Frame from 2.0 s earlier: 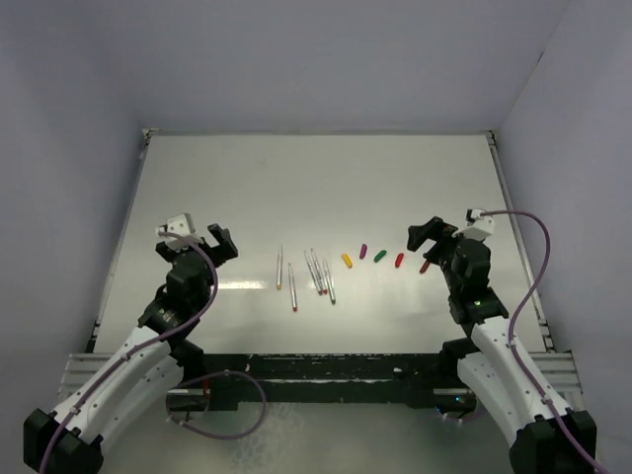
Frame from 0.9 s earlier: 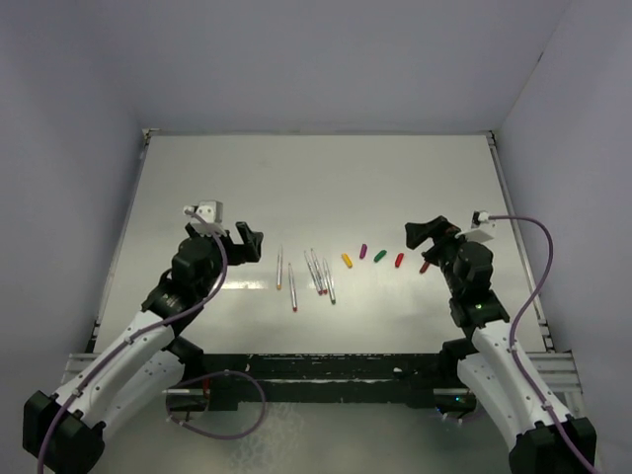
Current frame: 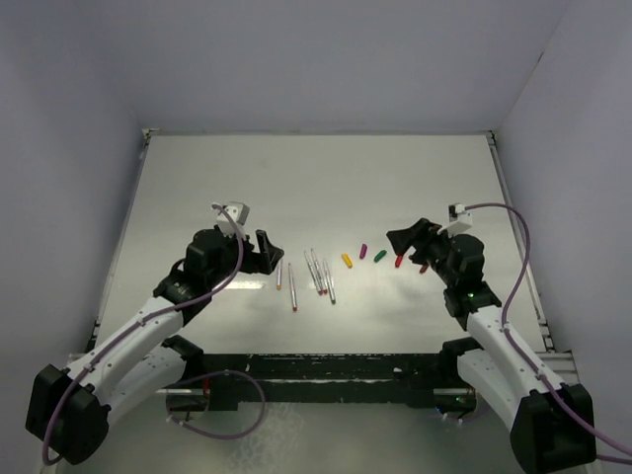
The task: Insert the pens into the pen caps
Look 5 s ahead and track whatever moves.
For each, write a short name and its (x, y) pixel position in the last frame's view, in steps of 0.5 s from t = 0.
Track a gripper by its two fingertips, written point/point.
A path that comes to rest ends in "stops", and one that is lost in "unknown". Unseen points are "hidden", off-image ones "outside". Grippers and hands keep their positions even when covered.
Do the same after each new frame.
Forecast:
robot's left gripper: (256, 246)/(282, 251) (266, 271)/(287, 277) (254, 275)/(284, 279) (256, 265)/(287, 268) (250, 263)/(284, 265) (251, 265)/(285, 267) (251, 271)/(281, 271) (252, 272)/(275, 271) (257, 266)/(282, 265) (261, 267)/(285, 267) (268, 269)/(278, 269)
robot's right gripper: (389, 232)/(408, 237) (395, 234)/(397, 234) (367, 236)/(388, 234) (365, 233)/(387, 231) (364, 235)/(385, 233) (353, 235)/(374, 230) stops

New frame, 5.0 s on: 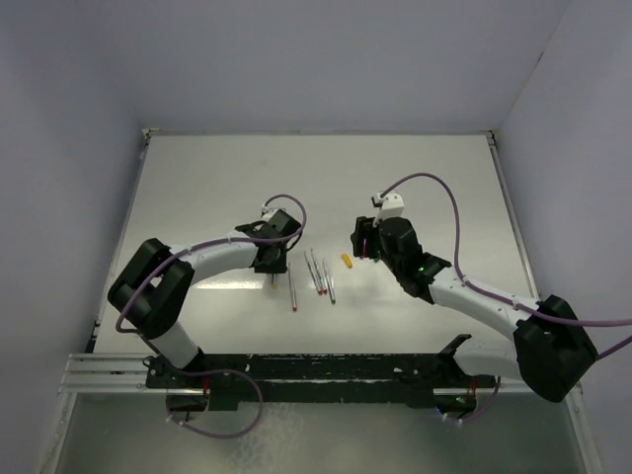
white pen with yellow end: (275, 267) (272, 266) (273, 266) (275, 269) (272, 276) stops
robot's left gripper: (268, 269)/(278, 269) (270, 267)/(276, 267) (273, 268)/(273, 268) (275, 271)/(275, 271) (273, 277)/(273, 277) stops
robot's right gripper: (352, 235)/(372, 232) (353, 235)/(372, 231) (355, 235)/(374, 233) (362, 248)/(364, 248) (351, 255)/(360, 253) (343, 255)/(351, 252) (343, 258)/(351, 255) (343, 258)/(350, 256) stops

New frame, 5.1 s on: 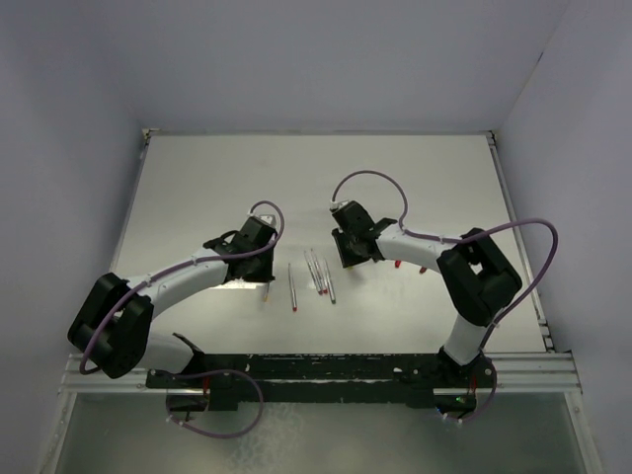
white pen with yellow end: (270, 278) (270, 278) (270, 278) (272, 271) (286, 257) (315, 254) (326, 250) stops
yellow pen cap: (347, 261) hidden (347, 261) (347, 263) hidden (332, 223) (331, 221) (332, 214) stops
robot's left gripper: (270, 278)/(270, 278) (270, 278)/(270, 278) (269, 278)/(269, 278) (269, 275)/(269, 275) (284, 257)/(284, 257) (324, 258)/(324, 258) (328, 251)/(328, 251) stops
robot's right gripper: (344, 263)/(350, 261) (345, 265)/(351, 262) (345, 261)/(346, 261) (345, 260)/(345, 260) (334, 221)/(335, 221) (328, 216)/(328, 216) (332, 212)/(332, 212) stops

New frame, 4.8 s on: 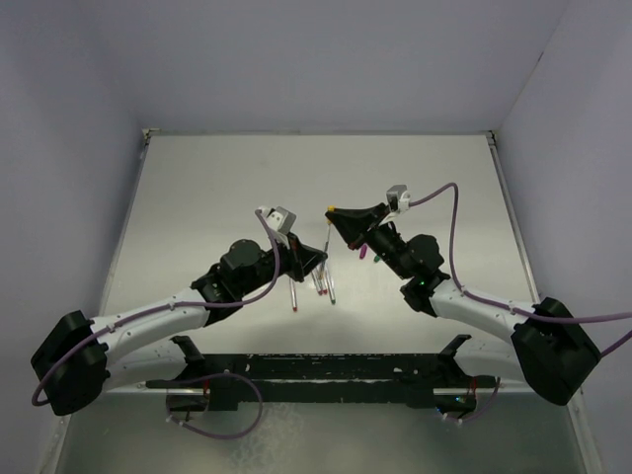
white pen with yellow end: (325, 250) (326, 248) (324, 247) (319, 244) (312, 239) (308, 237) (301, 232) (283, 239) (266, 242) (262, 240) (261, 238)
yellow pen cap: (330, 214) (329, 214) (328, 216) (321, 219) (314, 216) (308, 215) (300, 210) (285, 214) hidden hidden hidden
robot's left gripper: (326, 253)/(326, 253) (327, 250)/(327, 250) (325, 247)/(325, 247) (320, 244)/(320, 244) (313, 239)/(313, 239) (308, 235)/(308, 235) (302, 232)/(302, 232) (280, 241)/(280, 241) (267, 239)/(267, 239) (263, 239)/(263, 239) (255, 238)/(271, 237)
robot's right gripper: (329, 210)/(329, 210) (327, 211)/(327, 211) (326, 214)/(326, 214) (318, 220)/(318, 220) (312, 217)/(312, 217) (305, 216)/(305, 216) (299, 224)/(305, 219) (319, 207)/(336, 199) (346, 208)/(371, 205) (365, 213)/(388, 214) (367, 216)/(390, 218)

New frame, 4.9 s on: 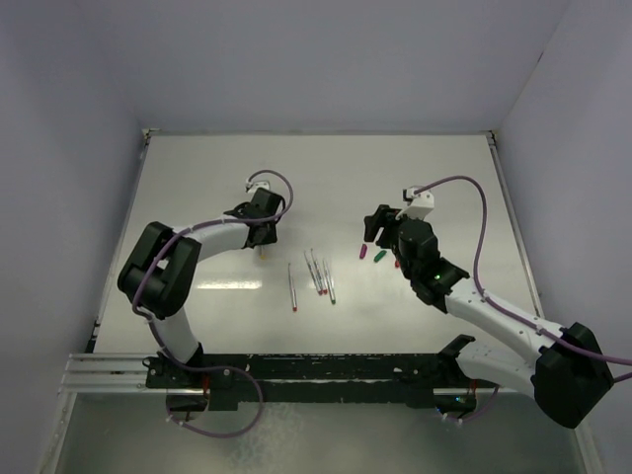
robot's left gripper: (257, 238)/(268, 237) (249, 235)/(272, 232) (258, 257)/(282, 255) (282, 286)/(304, 288) (286, 286)/(307, 288) (288, 284)/(294, 284) (287, 286)/(297, 286) (286, 289)/(296, 290) (289, 290)/(292, 290) (292, 289)/(293, 289) (289, 279)/(291, 279)
robot's right gripper: (367, 216)/(390, 218) (370, 216)/(388, 218) (382, 222)/(399, 226) (384, 226)/(400, 230) (380, 228)/(395, 232) (379, 229)/(394, 232) (379, 229)/(394, 232) (378, 231)/(392, 235) (380, 229)/(394, 233) (386, 231)/(401, 236) (399, 252)/(413, 257)

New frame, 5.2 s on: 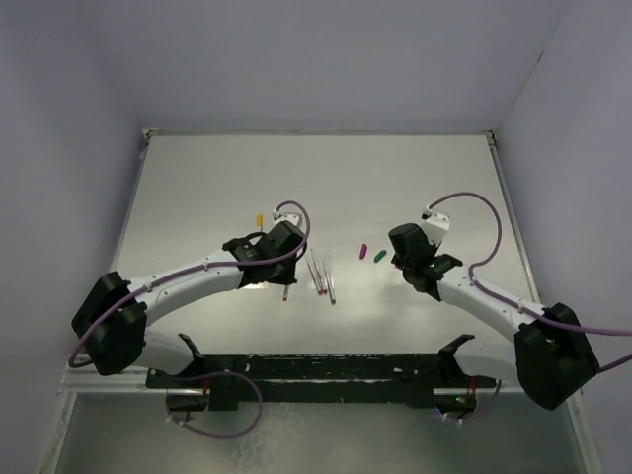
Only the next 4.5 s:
white pen with red end: (289, 277) (293, 279) (295, 280) (296, 280) (296, 280) (296, 280) (301, 279) (323, 272) (339, 259) (343, 252)
red pen cap: (399, 260) hidden hidden hidden (397, 259) hidden hidden (377, 216) (364, 207) (357, 205)
robot's left gripper: (290, 277)/(291, 277) (293, 279)/(295, 280) (296, 280)/(297, 281) (296, 281)/(298, 281) (296, 281)/(298, 281) (296, 281)/(298, 282) (299, 281)/(301, 281) (326, 276)/(327, 276) (340, 263)/(341, 263) (344, 255)/(345, 256)
robot's right gripper: (403, 252)/(415, 257) (397, 251)/(409, 255) (395, 251)/(408, 255) (395, 254)/(407, 258) (396, 252)/(402, 255) (397, 255)/(397, 255) (396, 227)/(396, 227) (378, 209)/(378, 209) (366, 196)/(366, 196) (360, 195)/(360, 195)

